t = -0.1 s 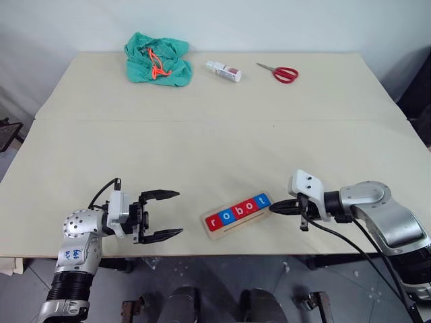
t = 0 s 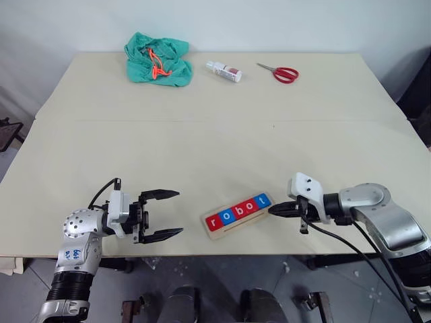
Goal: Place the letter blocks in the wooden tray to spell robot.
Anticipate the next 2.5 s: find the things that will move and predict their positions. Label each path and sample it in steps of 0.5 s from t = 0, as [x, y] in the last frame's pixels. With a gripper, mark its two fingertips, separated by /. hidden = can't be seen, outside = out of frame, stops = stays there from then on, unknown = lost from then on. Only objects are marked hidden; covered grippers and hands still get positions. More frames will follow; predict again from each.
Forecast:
left gripper: [180, 193]/[183, 229] [180, 194]/[183, 230] [180, 195]/[184, 231] [180, 195]/[184, 231] [178, 192]/[182, 226] [155, 179]/[166, 208]
right gripper: [268, 210]/[268, 212] [265, 196]/[265, 199] [262, 183]/[262, 185] [258, 186]/[258, 188] [267, 191]/[267, 193] [300, 192]/[298, 219]

